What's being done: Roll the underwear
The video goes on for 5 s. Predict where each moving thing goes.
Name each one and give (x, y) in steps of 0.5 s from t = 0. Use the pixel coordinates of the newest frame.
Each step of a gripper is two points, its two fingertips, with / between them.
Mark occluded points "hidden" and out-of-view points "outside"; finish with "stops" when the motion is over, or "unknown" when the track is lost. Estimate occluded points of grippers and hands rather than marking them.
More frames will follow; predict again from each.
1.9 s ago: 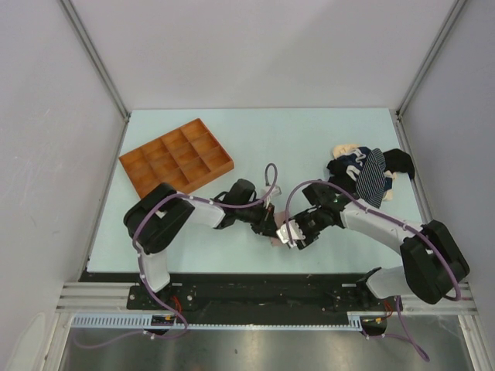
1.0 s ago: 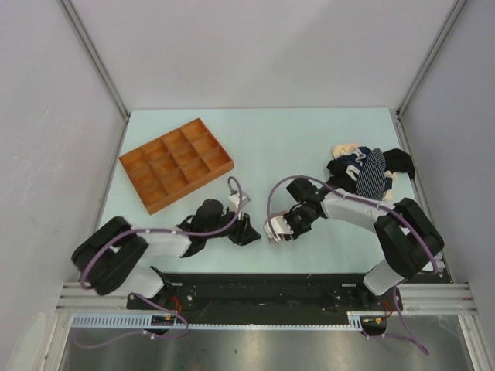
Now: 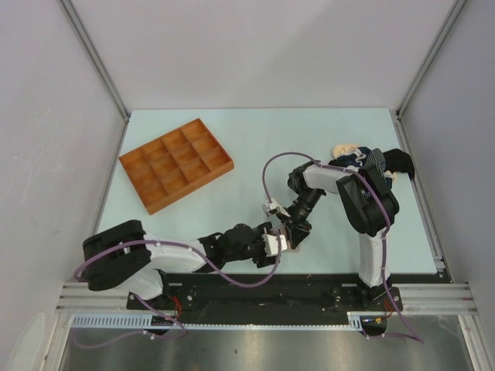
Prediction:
robot's left gripper: (276, 235)/(281, 255) (279, 246)/(280, 250) (282, 245)/(282, 245) (284, 242)/(284, 242) (285, 242)/(285, 242) (284, 241)/(284, 241) (284, 241)/(284, 241) (278, 236)/(282, 239) (268, 226)/(277, 231) (276, 224)/(286, 230) (284, 230)/(290, 236)
robot's right gripper: (292, 248)/(290, 246) (293, 248)/(292, 246) (302, 228)/(299, 221) (306, 233)/(302, 221) (297, 238)/(292, 229) (295, 233)/(291, 224) (294, 235)/(291, 229) stops

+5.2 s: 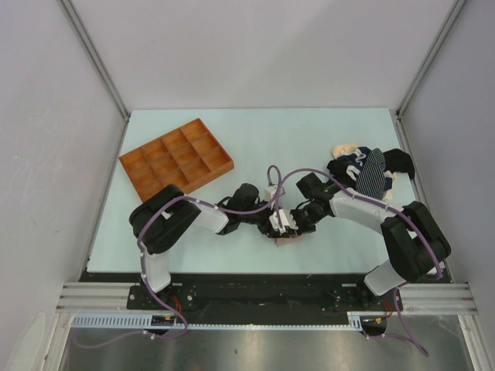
pink underwear: (288, 236) (287, 236) (285, 238) (280, 241) (275, 243) stops
robot's left gripper: (284, 232)/(290, 237) (287, 236)/(287, 236) (285, 237)/(285, 237) (278, 241)/(278, 241) (274, 241)/(274, 241) stops
robot's right gripper: (291, 236)/(290, 233) (291, 236)/(289, 232) (293, 233)/(290, 223) (296, 228)/(293, 218) (296, 234)/(292, 223) (291, 247)/(284, 235) (288, 246)/(281, 235) (288, 248)/(279, 235) (287, 247)/(278, 235) (287, 250)/(278, 236) (282, 243)/(277, 236)

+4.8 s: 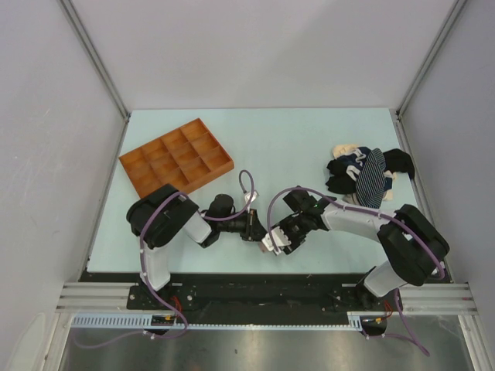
robot's left gripper: (273, 239)/(273, 239) (264, 230)/(271, 232) (248, 232)/(257, 243) (257, 242)/(264, 259) (268, 234)/(275, 251) (254, 234)/(263, 252) (261, 244)/(266, 262) (270, 238)/(275, 256) (271, 233)/(276, 248) (274, 235)/(276, 242) (275, 237)/(277, 241)

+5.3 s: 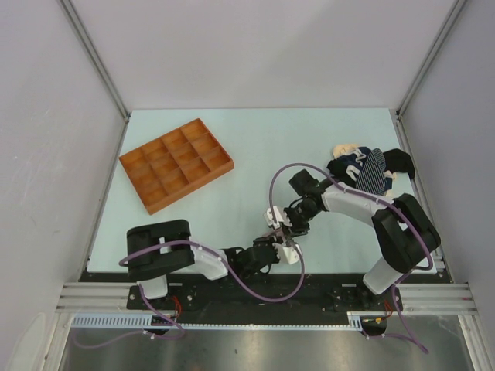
pink underwear: (275, 236) (277, 233) (275, 231) (254, 213) (231, 194) hidden hidden hidden hidden hidden hidden
robot's left gripper: (275, 236)/(277, 241) (274, 236)/(276, 240) (266, 234)/(268, 238) (258, 221)/(260, 226) (236, 198)/(239, 201) (188, 163)/(192, 166) (187, 161)/(191, 164) (189, 157)/(192, 160) (191, 161)/(194, 164) (194, 164)/(197, 166) (196, 166)/(199, 168)
robot's right gripper: (287, 239)/(283, 231) (293, 229)/(289, 217) (298, 224)/(295, 212) (299, 224)/(296, 212) (301, 223)/(298, 211) (302, 224)/(299, 212) (303, 225)/(300, 213) (304, 226)/(301, 214) stops

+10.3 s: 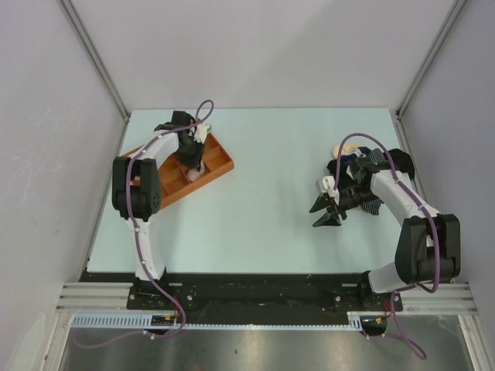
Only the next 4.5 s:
pink underwear: (196, 172) (193, 174) (187, 178) stops
robot's left gripper: (196, 172)/(198, 173) (195, 172)/(198, 173) (183, 177)/(192, 179) (185, 171)/(196, 173) (185, 166)/(197, 168) (190, 169)/(197, 170) (194, 172)/(196, 172) (189, 172)/(197, 175) (183, 156)/(195, 160) (170, 150)/(195, 156)
robot's right gripper: (313, 225)/(309, 213) (313, 225)/(310, 213) (314, 225)/(310, 213) (314, 225)/(310, 213) (314, 225)/(310, 212) (314, 223)/(310, 211) (314, 222)/(311, 210) (315, 221)/(311, 209) (315, 220)/(311, 209) (318, 215)/(316, 203)

